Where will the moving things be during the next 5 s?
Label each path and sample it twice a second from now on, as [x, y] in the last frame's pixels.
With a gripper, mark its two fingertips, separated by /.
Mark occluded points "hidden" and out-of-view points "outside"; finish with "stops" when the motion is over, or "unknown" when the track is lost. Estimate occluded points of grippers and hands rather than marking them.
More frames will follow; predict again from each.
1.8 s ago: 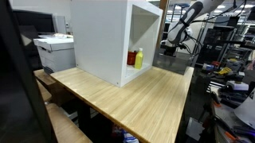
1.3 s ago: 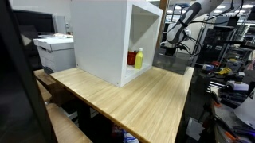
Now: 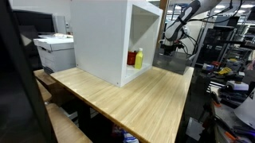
green toy vegetable: hidden hidden [169, 47] [168, 37] [169, 28] [172, 21] [170, 12] [167, 5] [163, 1] hidden hidden
gripper: [166, 62]/[168, 65] [167, 54]/[168, 57] [166, 47]/[166, 50] [164, 35]/[165, 38] [165, 26]/[165, 30] [168, 21]/[168, 23] [166, 12]/[166, 13] [163, 4]/[163, 5] outside outside outside

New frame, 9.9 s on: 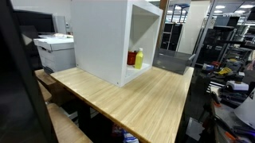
gripper: outside outside outside outside outside outside outside outside [166, 1]/[173, 1] [170, 13]/[179, 14] [175, 12]/[184, 12]

